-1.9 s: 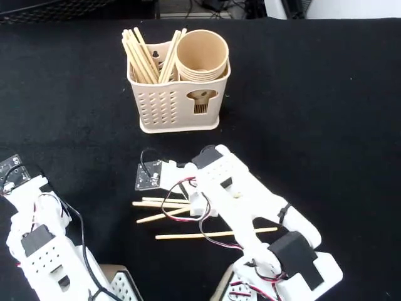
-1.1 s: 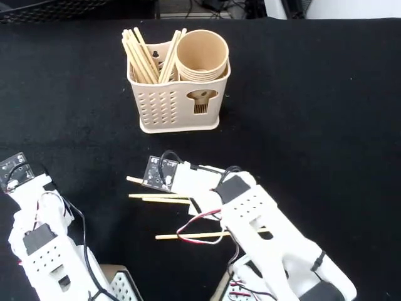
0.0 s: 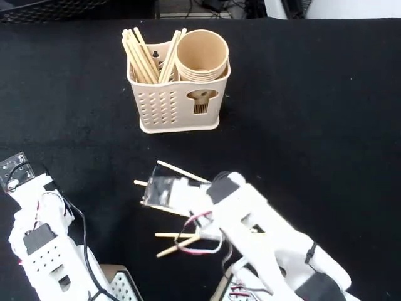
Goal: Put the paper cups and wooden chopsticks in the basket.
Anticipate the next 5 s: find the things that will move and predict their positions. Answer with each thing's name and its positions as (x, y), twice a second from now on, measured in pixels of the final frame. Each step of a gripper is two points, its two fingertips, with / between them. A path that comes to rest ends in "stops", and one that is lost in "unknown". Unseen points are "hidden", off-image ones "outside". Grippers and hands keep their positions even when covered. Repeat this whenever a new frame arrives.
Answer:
wooden chopstick: (214, 235) (213, 237) (212, 239) hidden (212, 240) hidden hidden hidden (214, 244) (214, 242) (209, 233)
wooden chopstick: (207, 234) (213, 247) (219, 260) (219, 260) hidden hidden hidden hidden (219, 250) stops
right gripper: (204, 232)/(209, 214) (204, 235)/(208, 219) (203, 237)/(206, 223) (201, 241)/(202, 226) (200, 258)/(198, 243) (199, 259)/(198, 244) (199, 255)/(199, 240) (199, 252)/(200, 239) (200, 250)/(200, 238) (203, 247)/(204, 237) (201, 237)/(203, 229)

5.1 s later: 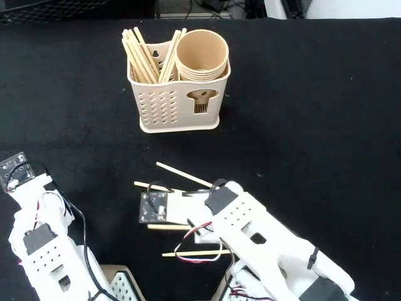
wooden chopstick: (206, 230) hidden hidden (202, 225) (202, 225) hidden hidden (202, 226) (199, 228) (200, 219) (203, 213)
wooden chopstick: (219, 252) (219, 252) (219, 252) (219, 252) (217, 252) hidden hidden hidden (195, 231) (195, 228) (195, 226)
right gripper: (199, 233)/(201, 225) (200, 232)/(204, 219) (199, 247)/(199, 233) (197, 258)/(195, 244) (190, 254)/(191, 242) (184, 234)/(186, 223) (182, 230)/(185, 218) (194, 232)/(197, 220) (198, 233)/(201, 220) (199, 222)/(202, 212) (200, 216)/(204, 208)

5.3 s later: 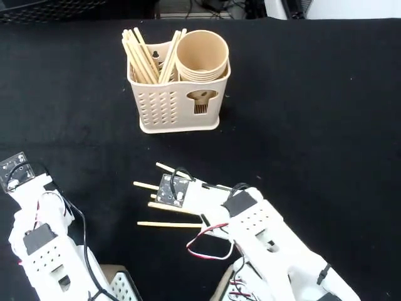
wooden chopstick: (205, 214) (203, 208) (182, 182) (161, 155) (149, 140) (168, 171) (187, 202) (195, 214) stops
wooden chopstick: (205, 213) (202, 205) (187, 182) (171, 160) (159, 142) stops
right gripper: (201, 216)/(204, 209) (196, 208)/(199, 202) (183, 186)/(186, 181) (170, 165)/(173, 160) (163, 153)/(167, 148) (181, 181)/(185, 173) (199, 209)/(204, 198) (202, 223)/(207, 209) (196, 227)/(201, 211) (196, 228)/(201, 212) (194, 225)/(198, 213)

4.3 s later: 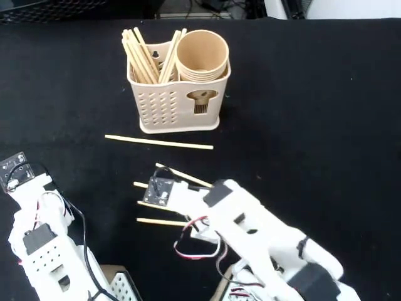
wooden chopstick: (195, 214) (194, 216) (193, 216) (193, 215) (193, 215) (192, 215) (190, 215) (189, 215) (188, 215) (186, 216) (176, 205)
wooden chopstick: (195, 224) (194, 222) (194, 220) (195, 220) (196, 221) (196, 221) (194, 222) (191, 223) (193, 222) (192, 223) (188, 215)
wooden chopstick: hidden hidden hidden hidden hidden (194, 215) (193, 216) (192, 216) (192, 217) (191, 218) (184, 209)
right gripper: (196, 229)/(202, 211) (195, 226)/(199, 212) (194, 224)/(198, 213) (195, 223)/(199, 213) (196, 223)/(199, 214) (196, 223)/(199, 214) (196, 224)/(199, 215) (195, 225)/(199, 216) (195, 224)/(199, 216) (195, 224)/(198, 217) (188, 216)/(191, 208)

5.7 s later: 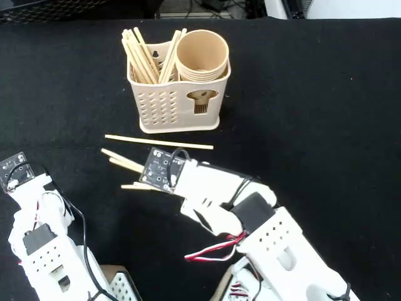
wooden chopstick: (159, 176) (160, 158) (156, 123) (152, 87) (147, 62) (145, 46) (149, 35) (147, 49) (153, 62) (167, 73) (167, 73)
wooden chopstick: (182, 190) (179, 174) (160, 138) (141, 93) (134, 62) (135, 46) (142, 35) (138, 41) (137, 50) (149, 61) (156, 77)
wooden chopstick: (167, 179) (168, 162) (161, 127) (153, 92) (147, 65) (144, 50) (148, 39) (146, 51) (149, 63) (157, 72) (156, 72)
right gripper: (179, 191)/(183, 183) (177, 175)/(182, 168) (165, 140)/(171, 135) (154, 103)/(161, 98) (143, 71)/(152, 66) (136, 50)/(146, 44) (139, 35)/(149, 30) (136, 43)/(147, 39) (139, 57)/(151, 52) (142, 58)/(160, 52) (146, 63)/(161, 57)

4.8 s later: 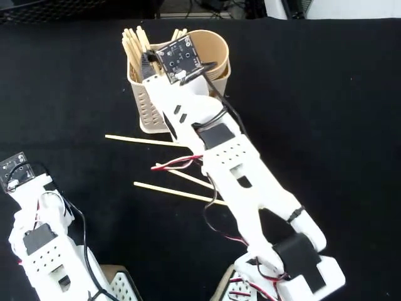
wooden chopstick: (155, 69) (157, 89) hidden hidden hidden (120, 155) (120, 155) (120, 155) (124, 160) (130, 174) (132, 182)
wooden chopstick: (159, 142) (159, 142) (159, 142) (159, 142) (159, 142) (159, 142) (159, 142) (159, 142) (162, 144) (168, 152) (170, 159)
left gripper: (43, 204)/(50, 200) (43, 204)/(50, 200) (43, 204)/(50, 200) (43, 204)/(50, 200) (43, 204)/(50, 200) (43, 204)/(50, 200) (33, 211)/(39, 206) (27, 216)/(33, 211) (24, 218)/(31, 213) stops
right gripper: (143, 54)/(159, 48) (149, 77)/(164, 71) (153, 96)/(168, 89) (154, 121)/(167, 111) (153, 149)/(163, 136) (152, 177)/(159, 162) (130, 166)/(138, 150) (120, 163)/(128, 145) (119, 166)/(127, 148) (124, 179)/(132, 161) (125, 187)/(132, 171)

